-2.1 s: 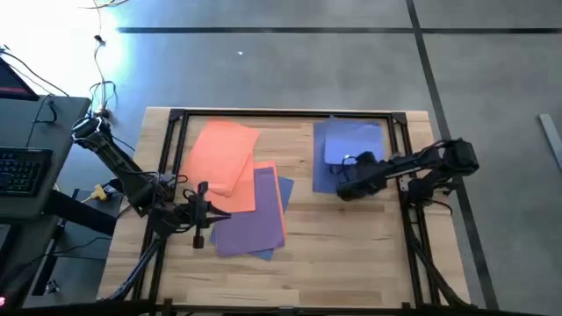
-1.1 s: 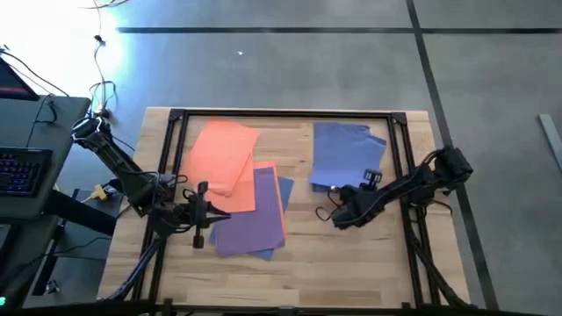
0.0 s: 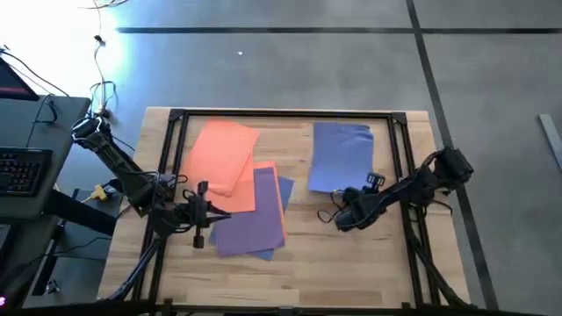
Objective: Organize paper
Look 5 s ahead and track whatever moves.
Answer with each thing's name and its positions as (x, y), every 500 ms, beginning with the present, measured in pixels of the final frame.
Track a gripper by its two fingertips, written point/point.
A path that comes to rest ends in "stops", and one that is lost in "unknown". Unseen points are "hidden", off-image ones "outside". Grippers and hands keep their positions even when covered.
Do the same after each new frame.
left gripper: (231, 214)/(231, 217) (231, 214)/(231, 217) (231, 214)/(231, 217) (231, 213)/(231, 216) (232, 212)/(232, 215) (232, 212)/(232, 215) (238, 212)/(238, 215) (251, 211)/(251, 213) (267, 196)/(267, 198) (278, 177)/(278, 180) (285, 163)/(285, 166)
right gripper: (343, 191)/(346, 193) (344, 188)/(347, 189) (350, 188)/(353, 189) (353, 192)/(356, 192) (346, 193)/(349, 194) (345, 196)/(348, 197) (351, 195)/(354, 195) (349, 195)/(358, 195) (344, 195)/(355, 194) (345, 178)/(352, 175) (352, 151)/(354, 148)

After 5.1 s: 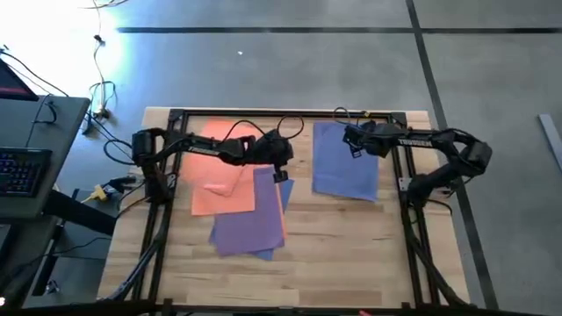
blue paper sheet: (347, 164) (347, 164) (347, 164) (345, 164) (340, 171) (336, 180) stops
blue paper stack: (343, 157) (343, 157) (343, 157) (342, 159) (339, 167) (335, 176) stops
left gripper: (286, 160)/(286, 163) (286, 151)/(286, 154) (290, 148)/(290, 152) (303, 146)/(303, 150) (303, 148)/(303, 151) (302, 152)/(302, 155) (302, 153)/(302, 156) (302, 152)/(302, 156) (302, 144)/(302, 148) (306, 135)/(306, 138) (307, 137)/(307, 141)
right gripper: (353, 146)/(355, 142) (336, 148)/(338, 144) (331, 142)/(332, 139) (340, 144)/(342, 141) (331, 153)/(333, 149) (336, 159)/(337, 155) (350, 159)/(351, 156) (347, 158)/(348, 155) (344, 162)/(345, 158) (341, 189)/(342, 186) (336, 213)/(335, 209)

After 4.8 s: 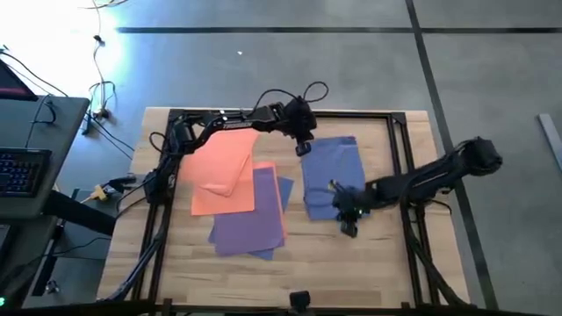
blue paper sheet: (335, 177) (334, 174) (334, 171) (334, 168) (340, 166) (345, 164) (348, 165) stops
blue paper stack: (334, 175) (334, 172) (334, 169) (334, 167) (340, 165) (345, 163) (348, 164) stops
left gripper: (312, 138)/(312, 141) (300, 136)/(300, 140) (288, 134)/(288, 138) (277, 133)/(276, 136) (255, 134)/(254, 138) (236, 136)/(235, 139) (231, 134)/(230, 138) (230, 147)/(229, 150) (230, 169)/(230, 171) (231, 182)/(231, 184) (234, 182)/(234, 184)
right gripper: (337, 219)/(336, 215) (334, 205)/(333, 201) (331, 190)/(330, 187) (328, 176)/(328, 173) (333, 177)/(333, 173) (337, 176)/(337, 173) (336, 172)/(336, 169) (320, 189)/(320, 186) (295, 221)/(295, 217) (273, 237)/(273, 234) (281, 243)/(284, 235)

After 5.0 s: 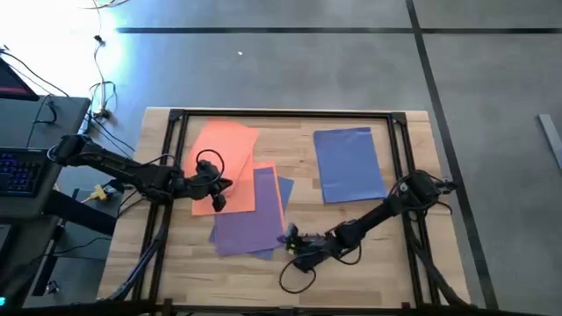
purple paper sheet: (247, 211) (247, 211) (245, 207) (244, 204) (242, 201) (249, 206) (282, 224) (338, 250) (356, 251) (359, 248) (359, 247)
purple paper sheet: (247, 209) (247, 209) (245, 205) (244, 201) stops
blue paper sheet: (251, 212) (251, 212) (250, 208) (248, 204) stops
right gripper: (281, 243)/(284, 235) (275, 241)/(277, 237) (274, 232)/(276, 228) (273, 223)/(275, 218) (272, 217)/(274, 212) (277, 225)/(278, 221) (303, 245)/(304, 242) (345, 283)/(347, 281) (363, 288)/(365, 287) (368, 286)/(375, 284) (362, 272)/(367, 269)

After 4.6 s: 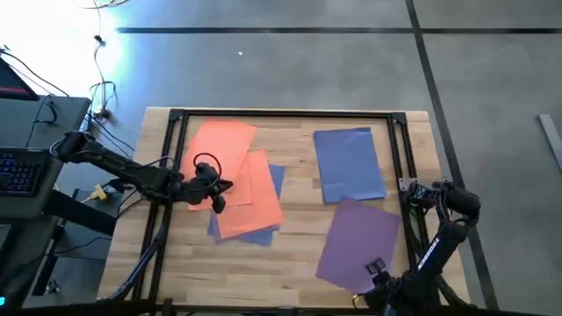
orange paper sheet: (245, 194) (245, 194) (245, 194) (245, 194) (245, 194) (245, 194) (249, 203) (254, 219) (256, 236) (255, 234) (253, 230)
purple paper sheet: (242, 198) (242, 198) (242, 198) (242, 198) (242, 198) (242, 198) (246, 207) (250, 224) (253, 241) stops
blue paper sheet: (247, 200) (247, 200) (247, 200) (247, 200) (247, 200) (247, 200) (251, 211) (255, 228) (257, 244) stops
left gripper: (234, 183)/(234, 186) (234, 185)/(234, 188) (234, 186)/(234, 189) (234, 186)/(234, 189) (235, 189)/(235, 192) (229, 185)/(229, 188) (225, 182)/(225, 185) (229, 187)/(229, 190) (236, 196)/(236, 198) (250, 215)/(250, 217) (255, 226)/(255, 229)
right gripper: (369, 285)/(377, 284) (361, 268)/(365, 266) (355, 258)/(357, 255) (353, 257)/(355, 255) (342, 249)/(344, 247) (287, 206)/(289, 203) (271, 197)/(273, 194) (278, 226)/(280, 222) (289, 260)/(292, 255) (290, 265)/(294, 257) (286, 259)/(291, 251)

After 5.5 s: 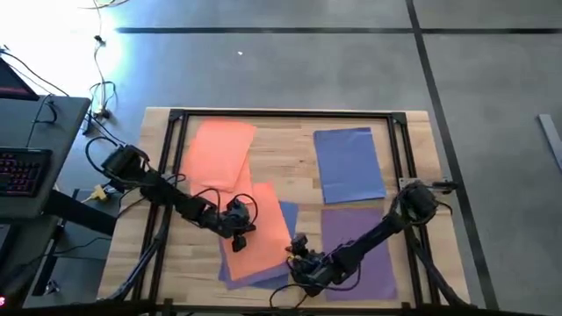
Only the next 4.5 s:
orange paper sheet: (254, 230) (254, 230) (254, 230) (251, 222) (245, 203) (238, 175) (224, 114) (216, 147) (221, 150) (222, 154)
left gripper: (256, 226)/(256, 229) (256, 226)/(256, 229) (256, 226)/(256, 229) (249, 225)/(248, 228) (232, 220)/(230, 224) (214, 217)/(213, 221) (197, 219)/(195, 222) (201, 212)/(199, 215) (202, 209)/(200, 212) (204, 204)/(203, 208)
right gripper: (285, 251)/(289, 246) (286, 254)/(291, 244) (282, 250)/(286, 243) (274, 236)/(277, 232) (263, 210)/(265, 207) (252, 174)/(255, 171) (245, 93)/(248, 90) (231, 168)/(231, 164) (231, 170)/(231, 167) (230, 177)/(230, 173)

